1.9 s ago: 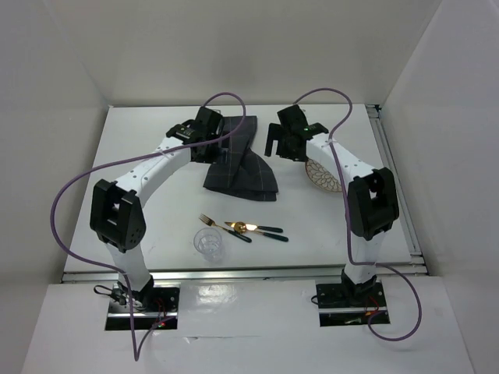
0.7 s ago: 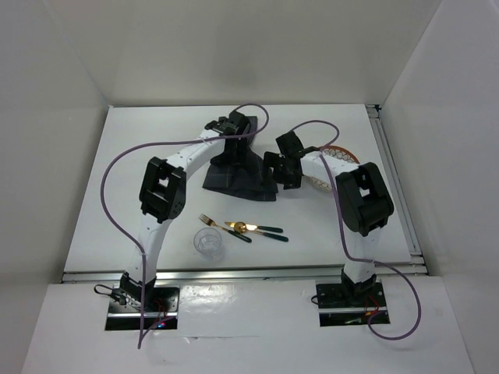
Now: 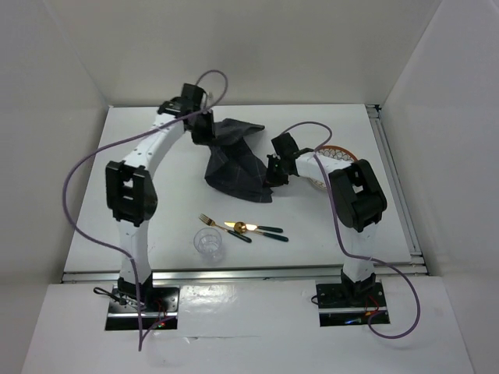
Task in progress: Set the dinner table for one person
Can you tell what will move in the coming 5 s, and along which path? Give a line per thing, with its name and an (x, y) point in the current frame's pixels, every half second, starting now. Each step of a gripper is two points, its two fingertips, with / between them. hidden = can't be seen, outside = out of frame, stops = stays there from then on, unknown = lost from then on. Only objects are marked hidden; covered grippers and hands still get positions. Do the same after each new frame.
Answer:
dark checked cloth placemat: (237, 162) (220, 168) stops
robot's left gripper: (216, 145)/(216, 145) (174, 183)/(186, 168) (168, 173)/(187, 166) (178, 181)/(199, 181) (175, 186)/(193, 188) (177, 182)/(186, 183) (173, 182)/(191, 184) (176, 186)/(192, 188) (175, 188)/(180, 188) (176, 179)/(176, 179) (177, 167)/(177, 167)
robot's right gripper: (265, 186)/(265, 186) (262, 188)/(262, 188) (257, 187)/(272, 189) (257, 188)/(276, 190) (257, 188)/(277, 190) (258, 189)/(278, 190) (259, 188)/(278, 190) (259, 188)/(279, 190) (258, 189)/(279, 191) (256, 193)/(273, 194) (259, 199)/(259, 199)

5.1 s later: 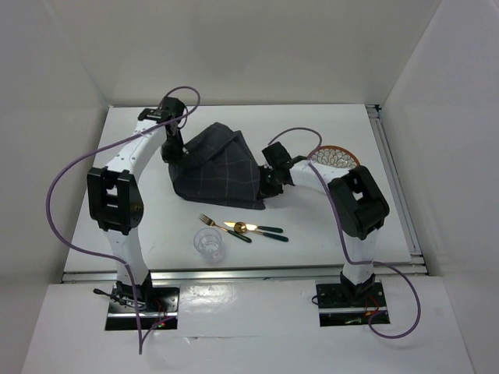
dark checked cloth placemat: (218, 168) (231, 112) (226, 138) (230, 118) (232, 119) (236, 169) (236, 169) (237, 172) (239, 178) stops
robot's left gripper: (177, 165)/(177, 165) (174, 94)/(174, 94) (163, 108)/(163, 108) (169, 96)/(169, 96) (171, 123)/(171, 123) (159, 188)/(172, 174) (184, 173)/(184, 173) (185, 189)/(185, 189) (183, 194)/(183, 194) (168, 176)/(180, 170) (173, 162)/(192, 156)
robot's right gripper: (260, 197)/(260, 197) (281, 93)/(281, 93) (297, 109)/(297, 109) (297, 92)/(297, 92) (299, 113)/(299, 113) (287, 180)/(307, 183) (273, 177)/(274, 177) (277, 194)/(277, 194) (279, 198)/(279, 198) (306, 159)/(325, 170) (331, 184)/(344, 204)

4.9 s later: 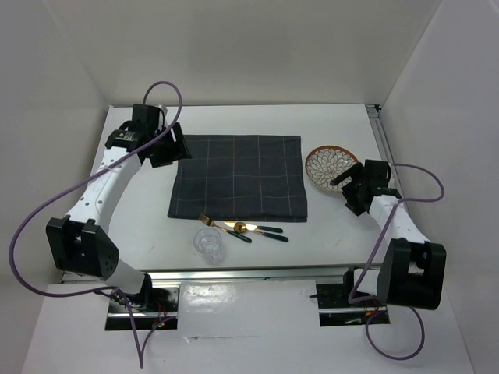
patterned plate with brown rim: (333, 168) (333, 168) (333, 168) (332, 165) (333, 164) (286, 135) (237, 171) (239, 174) stops
robot's left gripper: (172, 162)/(190, 156) (175, 164)/(193, 159) (174, 165)/(193, 161) (176, 167)/(194, 162) (178, 168)/(195, 163) (172, 171)/(189, 164) (164, 178)/(181, 167) (164, 179)/(181, 169) (156, 178)/(175, 167) (152, 177)/(170, 167) (152, 179)/(171, 169)
robot's right gripper: (332, 183)/(346, 203) (331, 183)/(340, 201) (336, 185)/(339, 194) (339, 185)/(339, 187) (343, 182)/(344, 184) (299, 146)/(301, 148) (259, 174)/(261, 175) (252, 174)/(265, 182) (236, 165)/(258, 164) (217, 236)/(233, 227) (222, 235)/(222, 235)

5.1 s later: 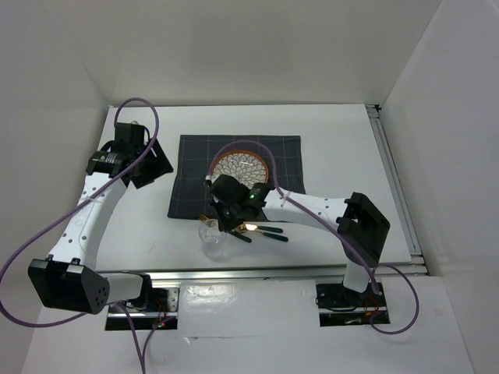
clear drinking glass: (212, 239) (262, 159) (281, 149) (283, 142) stops
gold fork with dark handle: (225, 228) (225, 228) (225, 228) (225, 228) (225, 229) (225, 230) (217, 224) (207, 184) (196, 177) stops
robot's left gripper: (152, 179)/(171, 169) (166, 189)/(185, 179) (197, 217)/(218, 208) (212, 233)/(231, 225) (215, 237)/(230, 228) (225, 234)/(231, 229) (215, 231)/(218, 229) (203, 176)/(206, 176) (194, 177)/(197, 177) (197, 177)/(200, 177) (187, 177)/(206, 180)
robot's right gripper: (222, 227)/(222, 227) (289, 147)/(291, 147) (293, 149)/(294, 149) (287, 141)/(298, 144) (285, 132)/(308, 139) (292, 129)/(316, 135) (296, 139)/(320, 145) (268, 188)/(291, 186) (259, 229)/(273, 222) (260, 239)/(270, 232) (260, 239)/(265, 236)

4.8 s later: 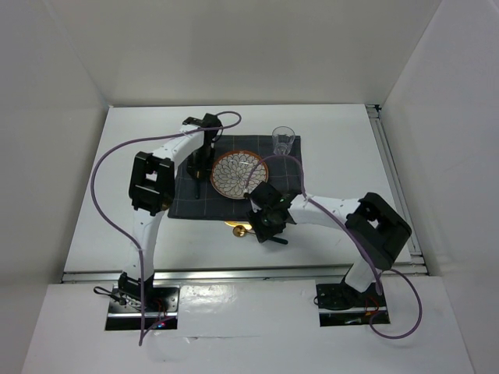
gold spoon with dark handle: (260, 235) (258, 237) (269, 211) (278, 184) (273, 183) stops
gold knife with dark handle: (254, 227) (255, 225) (255, 224) (255, 224) (255, 224) (255, 224) (255, 224) (254, 229) (256, 226) (272, 202) (290, 181)
robot's left gripper: (193, 178)/(203, 179) (184, 166)/(204, 167) (176, 159)/(198, 158) stops
robot's right gripper: (259, 241)/(269, 234) (257, 245)/(259, 243) (271, 207)/(274, 206) (276, 181)/(279, 181) (273, 182)/(290, 184) (256, 219)/(273, 212) (261, 228)/(271, 221) (256, 238)/(260, 234) (262, 243)/(263, 241) (284, 200)/(287, 200) (287, 189)/(290, 189)

